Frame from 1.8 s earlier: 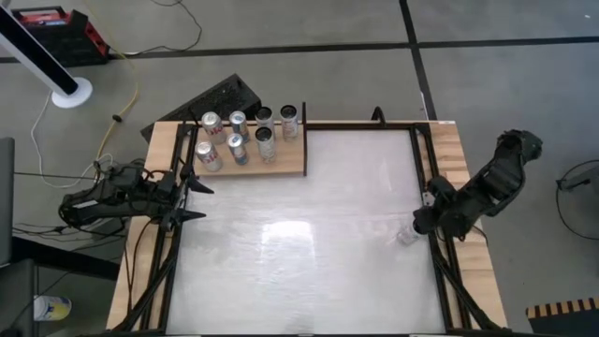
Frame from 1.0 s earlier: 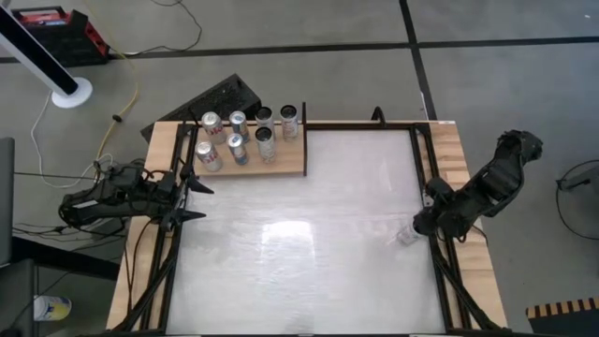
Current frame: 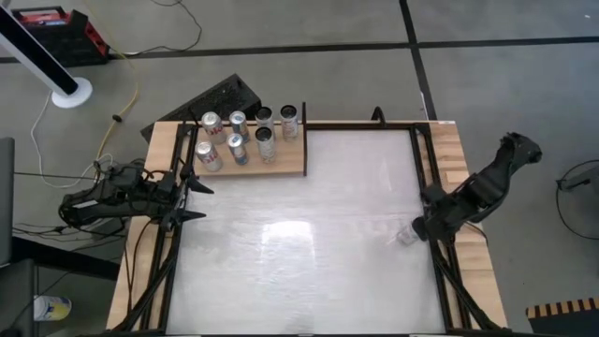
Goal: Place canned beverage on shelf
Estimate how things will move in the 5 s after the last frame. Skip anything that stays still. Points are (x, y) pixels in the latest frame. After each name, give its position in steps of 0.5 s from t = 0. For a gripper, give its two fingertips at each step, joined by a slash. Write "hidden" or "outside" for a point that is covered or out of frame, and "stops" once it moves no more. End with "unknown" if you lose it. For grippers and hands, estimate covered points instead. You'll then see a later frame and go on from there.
slim white beverage can with black top: (411, 232) (411, 232) (411, 232) (411, 232) hidden hidden hidden (316, 220) hidden hidden hidden
robot's right gripper: (422, 229)/(436, 221) (422, 231)/(435, 222) (421, 228)/(435, 220) (414, 234)/(434, 222) (413, 235)/(433, 221) (410, 230)/(425, 219) (387, 227)/(399, 215) (327, 215)/(333, 198) (294, 221)/(295, 203) (297, 219)/(298, 201) (295, 222)/(297, 198)

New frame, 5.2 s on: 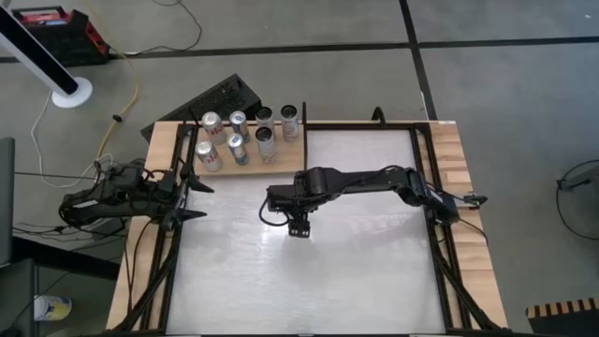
robot's right gripper: (296, 222)/(299, 197) (305, 227)/(312, 203) (315, 244)/(320, 220) (317, 237)/(328, 216) (294, 236)/(307, 216) (278, 227)/(296, 211) (285, 217)/(304, 204) (283, 208)/(303, 196) (281, 203)/(298, 192) (278, 215)/(288, 201) (267, 232)/(270, 215)

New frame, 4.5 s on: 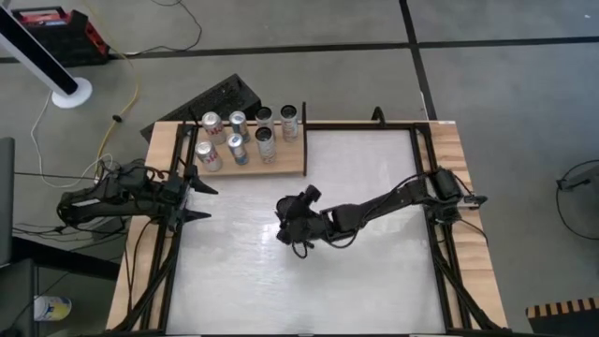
slim white beverage can with black top: (294, 214) hidden hidden hidden hidden (285, 224) (285, 224) (285, 224) (285, 224) (284, 224) (283, 212)
robot's right gripper: (278, 215)/(288, 201) (267, 232)/(270, 215) (268, 234)/(271, 211) (269, 232)/(272, 208) (277, 236)/(279, 210) (279, 233)/(282, 208) (280, 231)/(283, 206) (279, 231)/(283, 207) (280, 232)/(284, 208) (280, 229)/(284, 210) (281, 211)/(283, 194)

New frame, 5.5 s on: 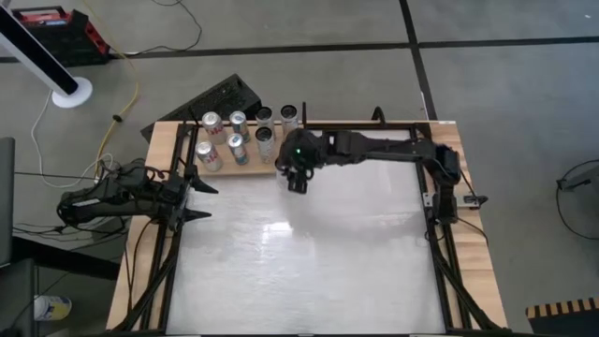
slim white beverage can with black top: (285, 171) (287, 158) (289, 150) stops
robot's right gripper: (282, 175)/(285, 158) (285, 153)/(288, 138) (288, 147)/(291, 132) stops

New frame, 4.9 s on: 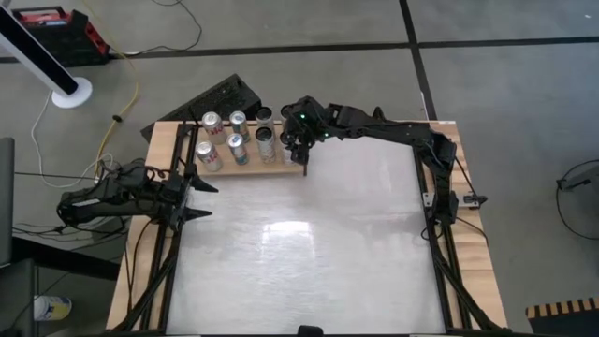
robot's left gripper: (218, 192)/(212, 212) (218, 192)/(212, 213) (218, 192)/(212, 213) (218, 192)/(212, 213) (218, 192)/(212, 213) (218, 181)/(215, 201) (231, 181)/(231, 201) (237, 184)/(237, 204) (237, 184)/(239, 202) (238, 189)/(239, 208) (239, 192)/(238, 211)
robot's right gripper: (289, 149)/(293, 134) (289, 151)/(295, 132) (290, 149)/(296, 128) (299, 156)/(304, 135) (338, 192)/(338, 181) (341, 199)/(341, 197) (354, 189)/(354, 188) (359, 188)/(359, 188) stops

